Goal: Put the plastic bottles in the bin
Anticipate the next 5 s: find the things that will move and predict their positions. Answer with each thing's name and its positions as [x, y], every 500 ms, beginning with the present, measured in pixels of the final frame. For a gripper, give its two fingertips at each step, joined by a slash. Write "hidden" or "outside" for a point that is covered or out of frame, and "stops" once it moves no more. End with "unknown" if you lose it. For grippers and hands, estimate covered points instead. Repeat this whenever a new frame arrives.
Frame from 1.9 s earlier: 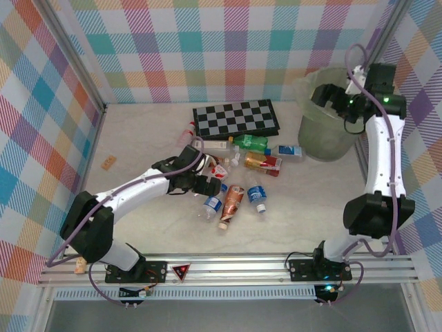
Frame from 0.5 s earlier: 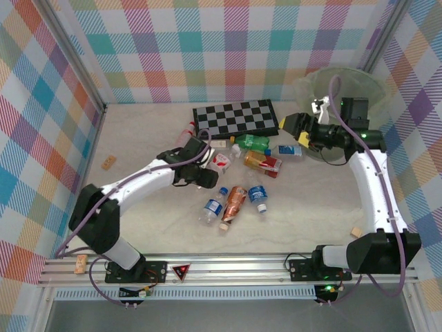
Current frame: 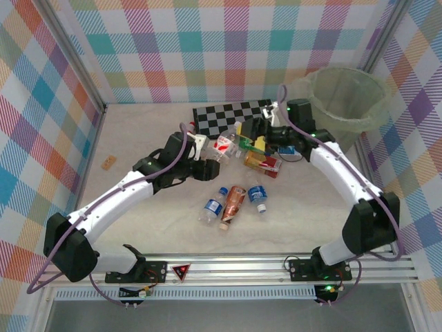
clear bottle with red and white label: [220, 147] [222, 147] [224, 142] [274, 107] [323, 71] [343, 91] [339, 100] [338, 100] [336, 97] [335, 93] [335, 91]
robot's left gripper: [203, 164]/[217, 168] [206, 165]/[220, 167] [205, 164]/[224, 167] [203, 163]/[224, 167] [201, 165]/[222, 169] [199, 167]/[221, 170] [196, 168]/[219, 171] [194, 170]/[217, 173] [193, 170]/[216, 172] [183, 167]/[206, 167] [168, 150]/[188, 147]
robot's right gripper: [238, 132]/[250, 142] [226, 141]/[235, 148] [226, 137]/[234, 142] [262, 96]/[272, 99] [330, 60]/[344, 64] [346, 71]/[361, 73] [337, 89]/[351, 90] [335, 91]/[352, 92] [328, 94]/[352, 98] [334, 79]/[361, 84] [313, 100]/[334, 111]

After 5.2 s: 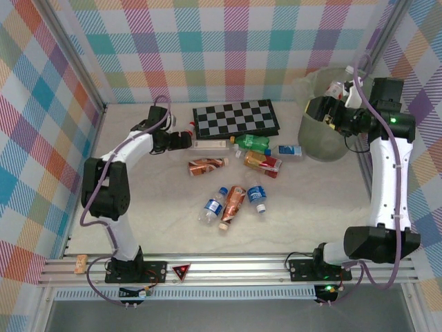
clear bottle with red and white label: [335, 91] [337, 95] hidden hidden hidden hidden hidden hidden [342, 113] stops
pink bottle with red cap: [184, 140] [183, 140] [182, 138] [182, 138] [183, 139] [183, 138] [180, 137] [176, 127] [204, 136] [213, 144] [215, 141]
robot's left gripper: [168, 146]/[188, 143] [171, 144]/[187, 142] [175, 142]/[184, 141] [172, 143]/[181, 142] [167, 147]/[180, 146] [169, 153]/[180, 151] [169, 153]/[178, 152] [164, 144]/[173, 142] [189, 156]/[198, 154] [199, 159]/[208, 157] [200, 157]/[209, 154]
robot's right gripper: [308, 109]/[326, 120] [303, 114]/[318, 124] [302, 111]/[315, 121] [302, 111]/[315, 121] [302, 112]/[315, 122] [302, 113]/[315, 123] [302, 114]/[315, 125] [273, 113]/[286, 122] [232, 117]/[246, 127] [217, 125]/[229, 134] [215, 126]/[222, 131]

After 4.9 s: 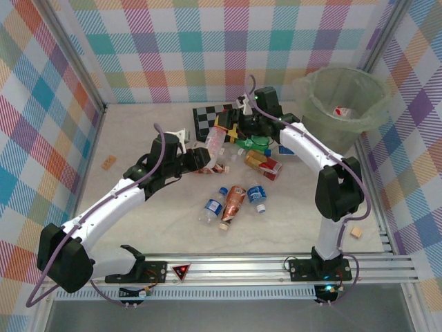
pink bottle with red cap: [215, 142] [216, 138] [245, 113] [325, 86] [351, 83] [350, 89] [340, 93] [347, 99] [354, 107] hidden hidden
robot's left gripper: [200, 157]/[209, 155] [196, 158]/[214, 153] [193, 158]/[213, 153] [192, 163]/[213, 158] [192, 164]/[213, 159] [192, 164]/[213, 159] [189, 166]/[210, 160] [189, 169]/[210, 163] [192, 173]/[214, 168] [198, 190]/[221, 190] [197, 213]/[217, 217]
robot's right gripper: [215, 124]/[223, 131] [216, 123]/[222, 127] [250, 98]/[256, 101] [334, 72]/[339, 75] [363, 71]/[369, 76] [362, 79]/[367, 83] [352, 82]/[357, 92] [351, 76]/[362, 94] [351, 73]/[363, 90] [329, 81]/[345, 95] [302, 114]/[318, 128]

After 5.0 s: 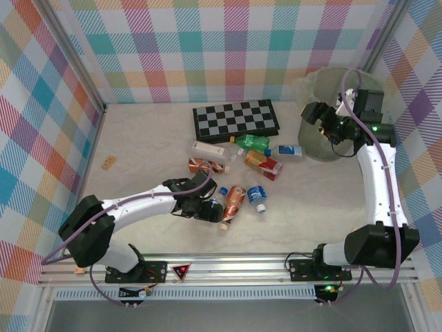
Pepsi bottle with blue cap: [213, 205] [213, 204] [215, 172] [225, 150] [229, 152] [245, 139] [281, 101] [301, 93] [317, 92] [328, 92] [327, 97]
robot's left gripper: [197, 213]/[217, 217] [200, 213]/[214, 216] [202, 184]/[216, 186] [218, 165]/[229, 164] [223, 167]/[233, 166] [221, 164]/[236, 164] [213, 168]/[233, 169] [208, 182]/[228, 183] [204, 187]/[225, 188] [207, 198]/[227, 201] [208, 200]/[228, 204]
robot's right gripper: [302, 114]/[318, 127] [297, 121]/[311, 134] [264, 132]/[276, 140] [230, 147]/[241, 154] [225, 142]/[233, 147] [226, 137]/[233, 141] [268, 92]/[276, 96] [336, 70]/[346, 77] [342, 70]/[352, 77] [331, 79]/[340, 86] [328, 82]/[344, 94]

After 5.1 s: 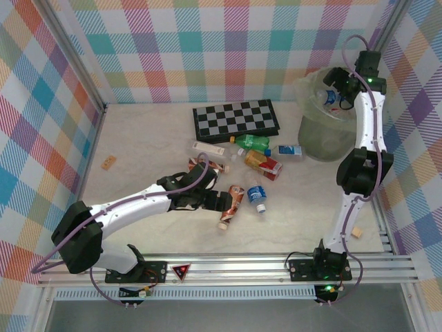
brown coffee bottle: [231, 206] [231, 206] [231, 206] [227, 205] [227, 201] [212, 167] [216, 161] [219, 160] [237, 143] [260, 123] [300, 111]
robot's left gripper: [208, 200]/[228, 203] [208, 206]/[231, 210] [215, 211]/[236, 218] [217, 214]/[228, 217] [218, 209]/[227, 212] [207, 181]/[215, 181] [218, 174]/[223, 173] [222, 175]/[226, 173] [219, 175]/[228, 172] stops
robot's right gripper: [330, 80]/[347, 93] [339, 75]/[362, 90] [316, 97]/[337, 111] [295, 128]/[309, 144] [274, 133]/[286, 148] [247, 149]/[257, 155] [218, 154]/[228, 157] [212, 154]/[219, 157] [214, 151]/[220, 153] [247, 123]/[256, 125] [330, 86]/[339, 91]

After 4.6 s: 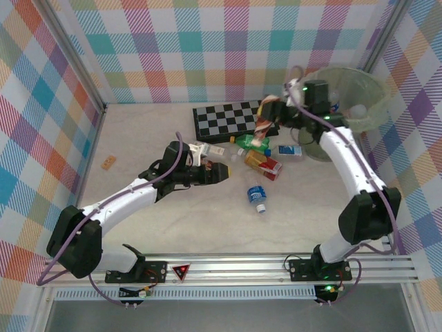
brown coffee bottle: [264, 119] [309, 109] [353, 99] [356, 103] [350, 106] [348, 106] [345, 104] stops
robot's left gripper: [216, 176]/[230, 174] [217, 176]/[231, 174] [212, 177]/[228, 175] [205, 179]/[223, 174] [201, 179]/[219, 172] [199, 179]/[217, 171] [199, 181]/[213, 167] [209, 183]/[220, 168] [215, 176]/[224, 162] [215, 172]/[219, 165] [215, 172]/[220, 164]
robot's right gripper: [260, 112]/[269, 114] [339, 83]/[348, 89] [363, 87]/[372, 95] [364, 89]/[374, 96] [357, 87]/[377, 101] [350, 86]/[372, 99] [325, 95]/[348, 107] [314, 118]/[336, 130] [309, 130]/[330, 142] [306, 132]/[326, 144] [305, 132]/[325, 145]

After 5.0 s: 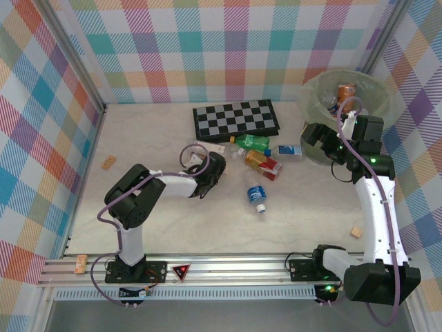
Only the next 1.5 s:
brown coffee bottle: [208, 167] [212, 163] [217, 160] [222, 157]
robot's left gripper: [215, 172]/[220, 164] [209, 169]/[213, 164] [205, 173]/[211, 172] [220, 170]/[224, 170]
robot's right gripper: [305, 132]/[325, 145] [301, 135]/[318, 147] [252, 142]/[265, 150] [224, 147]/[235, 154]

